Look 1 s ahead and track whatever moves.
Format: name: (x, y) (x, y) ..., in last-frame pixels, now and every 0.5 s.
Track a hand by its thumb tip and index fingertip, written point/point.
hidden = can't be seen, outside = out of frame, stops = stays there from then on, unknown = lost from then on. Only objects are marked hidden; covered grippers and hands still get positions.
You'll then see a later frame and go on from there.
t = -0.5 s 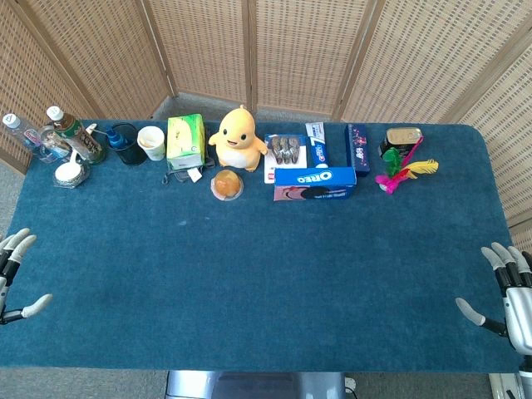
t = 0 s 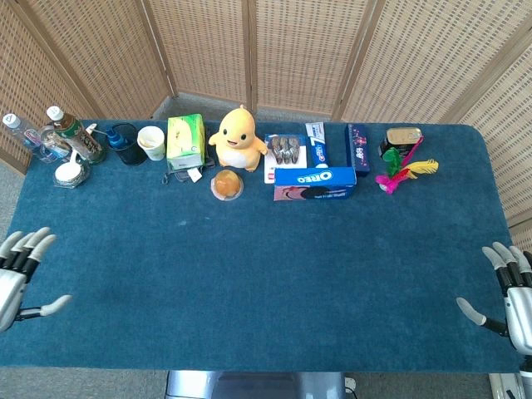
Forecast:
left hand: (70, 298)/(55, 237) (146, 304)/(185, 270) (205, 340)/(249, 331)

